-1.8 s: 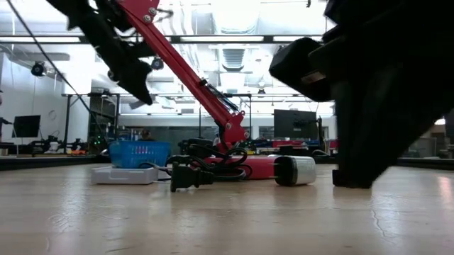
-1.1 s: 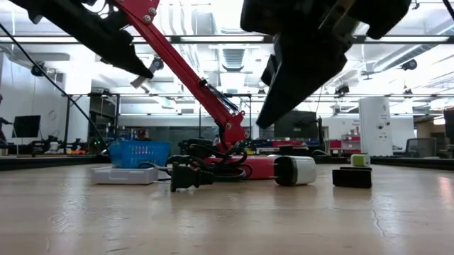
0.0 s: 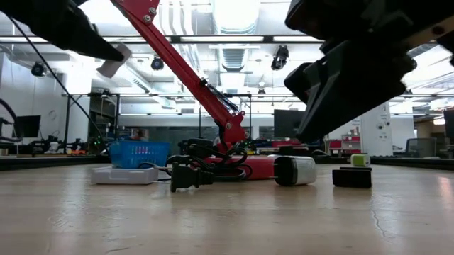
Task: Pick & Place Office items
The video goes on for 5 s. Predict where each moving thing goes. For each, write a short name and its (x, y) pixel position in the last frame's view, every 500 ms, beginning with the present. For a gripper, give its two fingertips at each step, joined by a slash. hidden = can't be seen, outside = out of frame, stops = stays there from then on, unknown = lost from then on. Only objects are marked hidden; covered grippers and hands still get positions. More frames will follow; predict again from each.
small white box: (114, 60) (70, 45) (60, 16) (28, 15) (9, 14) (11, 14) (11, 14) hidden hidden hidden hidden
robot's left gripper: (125, 59)/(124, 58) (92, 49)/(79, 44) (84, 15)/(60, 3) (43, 12)/outside (33, 15)/outside (35, 15)/outside (41, 10)/outside outside outside outside outside
robot's right gripper: (303, 142)/(303, 142) (316, 114)/(315, 114) outside outside (267, 17)/(265, 19) (277, 2)/(250, 35) outside/(237, 19) outside outside outside outside

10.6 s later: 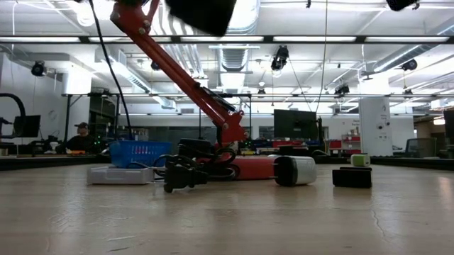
robot's left gripper: outside (189, 102)/(138, 105) (158, 111)/(119, 116) (106, 90)/(66, 86) (97, 92)/(56, 88) (95, 91)/(51, 86) (91, 90)/(44, 85) (91, 88)/(46, 83) (95, 86)/(51, 84) stops

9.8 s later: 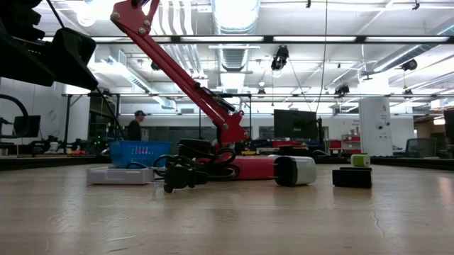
flat white tray-like box: (122, 175) (122, 175) (122, 175) (122, 175) (122, 175) (122, 175) (105, 175) (93, 174) (91, 175) (89, 175) (84, 172)
robot's left gripper: (95, 85)/(52, 81) (95, 85)/(52, 81) (95, 85)/(52, 81) (95, 85)/(52, 81) (82, 93)/(30, 83) (105, 140)/(69, 140) (106, 168)/(77, 178) (110, 166)/(74, 177) (99, 180)/(63, 192) (83, 186)/(63, 192) (81, 187)/(59, 193)
robot's right gripper: outside outside outside outside outside outside outside/(451, 87) outside/(452, 93) stops

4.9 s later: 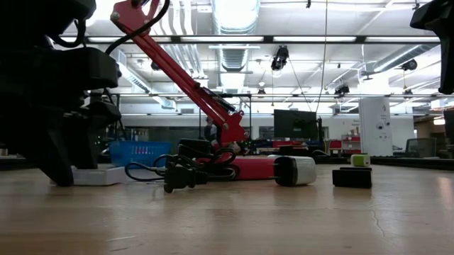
flat white tray-like box: (89, 175) (65, 162) (61, 92) (70, 45) (105, 32) (131, 30) (156, 12) (158, 11) (156, 11) (158, 12) (160, 16)
robot's left gripper: (81, 187)/(60, 193) (67, 168)/(37, 173) (71, 107)/(34, 105) (81, 57)/(32, 32) (109, 60)/(70, 33) (135, 57)/(103, 31) (166, 31)/(140, 3) (171, 34)/(146, 8) (171, 37)/(146, 11) (173, 34)/(148, 9) (174, 28)/(148, 7)
robot's right gripper: outside/(452, 93) outside/(452, 93) outside/(370, 25) (334, 81)/(303, 59) (252, 30)/(235, 1) (200, 17)/outside (192, 18)/outside (184, 26)/(181, 11) (183, 21)/(181, 14) stops

